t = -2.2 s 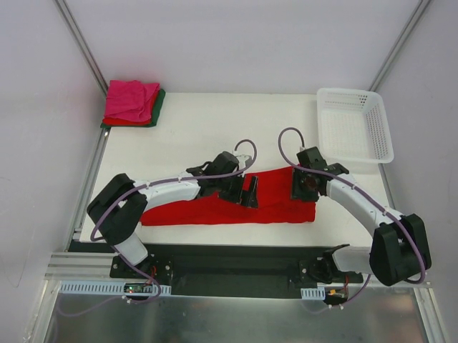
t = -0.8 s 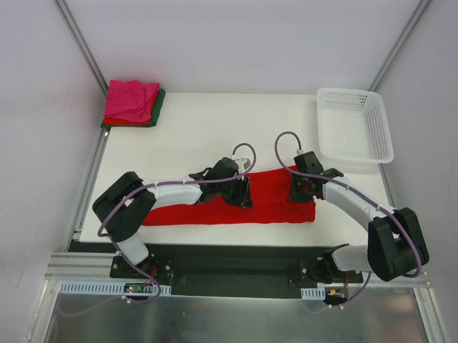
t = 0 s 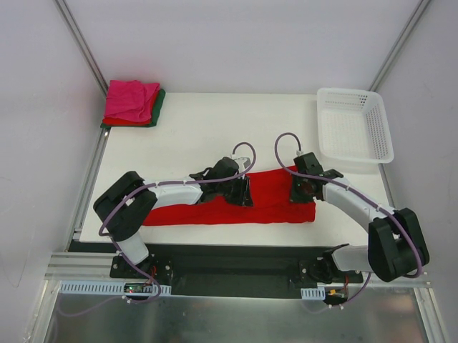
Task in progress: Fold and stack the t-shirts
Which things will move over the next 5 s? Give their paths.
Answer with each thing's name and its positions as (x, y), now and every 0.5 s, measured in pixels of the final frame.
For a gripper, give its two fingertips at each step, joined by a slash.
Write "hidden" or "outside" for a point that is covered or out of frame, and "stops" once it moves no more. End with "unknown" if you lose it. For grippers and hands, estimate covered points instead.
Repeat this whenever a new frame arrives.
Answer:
robot's right gripper: (291, 201)/(291, 201) (294, 201)/(294, 201) (297, 201)/(297, 201) (294, 201)/(300, 202) (295, 200)/(303, 201) (291, 202)/(299, 203) (290, 206)/(298, 208) (289, 202)/(295, 204) stops

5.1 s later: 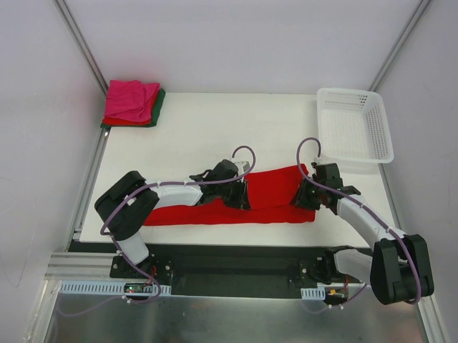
robot's left gripper: (249, 208)/(251, 208) (249, 208)/(251, 208) (247, 210)/(247, 210) (243, 207)/(243, 207) (241, 207)/(242, 208) (234, 206)/(252, 211) (242, 190)/(247, 192) (231, 181)/(231, 181) (206, 160)/(206, 160) (199, 167)/(199, 167) (205, 187)/(205, 187)
robot's right gripper: (291, 203)/(295, 204) (290, 203)/(290, 203) (293, 205)/(293, 205) (295, 204)/(295, 204) (296, 204)/(297, 204) (298, 198)/(306, 200) (291, 191)/(297, 192) (282, 203)/(282, 203) (281, 222)/(281, 222) (274, 211)/(274, 211) (271, 207)/(271, 207)

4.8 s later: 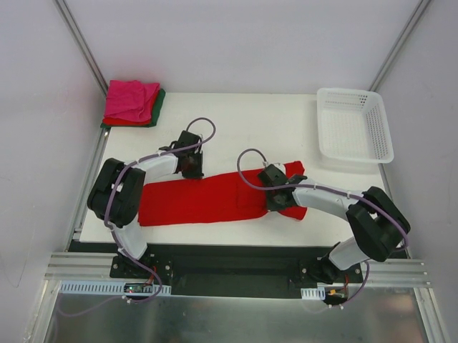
red t-shirt: (228, 197) (222, 197) (216, 198) (217, 198) (218, 199) (218, 200) (219, 201) (223, 195) (220, 178) (209, 167) (209, 166)
robot's left gripper: (202, 179)/(202, 179) (208, 196)/(208, 196) (205, 204)/(206, 205) (208, 201)/(208, 201) (206, 166)/(206, 166) (223, 169)/(224, 169) (235, 173)/(236, 173) (242, 167)/(243, 167) (236, 145)/(236, 145) (217, 132)/(217, 132) (212, 106)/(218, 106)
robot's right gripper: (272, 209)/(272, 209) (269, 197)/(269, 197) (259, 175)/(259, 175) (263, 171)/(263, 171) (287, 165)/(287, 165) (296, 177)/(296, 177) (300, 177)/(300, 177) (307, 176)/(307, 176) (310, 180)/(310, 180) (312, 182)/(312, 182) (309, 186)/(309, 186)

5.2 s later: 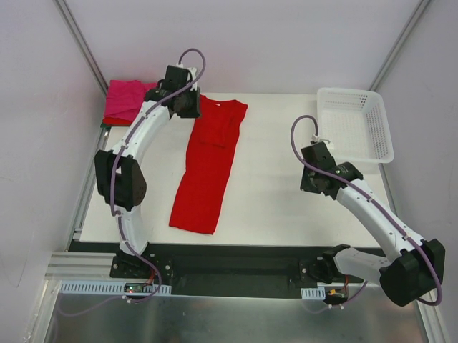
red t-shirt: (209, 166) (209, 166) (209, 166) (210, 167) (221, 172) stops
robot's left gripper: (197, 116)/(201, 116) (187, 172)/(188, 172) (203, 181)/(204, 181) (207, 186)/(207, 186) (225, 193)/(225, 193) (216, 178)/(230, 182) (186, 213)/(203, 214) (189, 232)/(203, 229) (199, 235)/(211, 233) (203, 233)/(216, 230) (206, 233)/(212, 232)
robot's right gripper: (307, 186)/(307, 186) (302, 187)/(302, 187) (302, 188)/(302, 188) (303, 188)/(303, 188) (303, 188)/(303, 188) (303, 189)/(304, 189) (278, 216)/(287, 216) (253, 225)/(261, 225) (248, 237)/(256, 236) (246, 237)/(255, 236) (242, 235)/(249, 235)

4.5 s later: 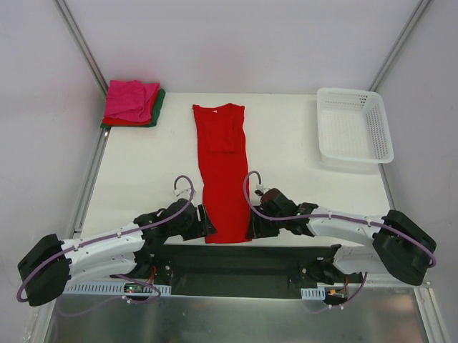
red t-shirt: (224, 174) (224, 174) (224, 173) (224, 167) (222, 157) (222, 151) (222, 150) stops
robot's left gripper: (203, 233)/(216, 230) (206, 233)/(212, 232) (209, 233)/(209, 233) (215, 214)/(216, 214) (204, 197)/(204, 197) (202, 184)/(202, 184) (203, 166)/(204, 166) (201, 163)/(202, 163) (203, 159)/(204, 158) (184, 155)/(207, 152) (214, 163)/(215, 163)
robot's right gripper: (246, 237)/(255, 236) (242, 235)/(249, 235) (246, 237)/(246, 237) (245, 222)/(245, 222) (249, 194)/(249, 194) (245, 178)/(245, 178) (245, 163)/(245, 163) (242, 159)/(242, 159) (244, 155)/(244, 155) (249, 151)/(258, 152) (261, 156)/(262, 156)

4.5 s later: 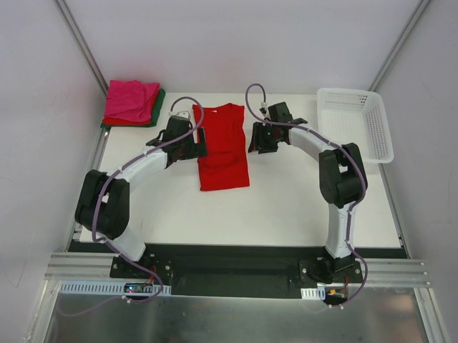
robot's left gripper: (184, 154)/(206, 151) (216, 165)/(217, 165) (217, 173)/(217, 173) (218, 172)/(218, 172) (220, 166)/(221, 166) (221, 158)/(221, 158) (217, 146)/(217, 146) (224, 120)/(224, 120) (186, 151)/(208, 154) (185, 182)/(206, 182) (191, 181)/(211, 179)
robot's right gripper: (249, 151)/(258, 152) (261, 158)/(262, 158) (263, 164)/(264, 164) (264, 165)/(265, 165) (265, 164)/(266, 164) (266, 164)/(268, 164) (267, 164)/(268, 164) (266, 167)/(268, 167) (259, 172)/(266, 173) (253, 176)/(260, 178) (246, 176)/(253, 178)

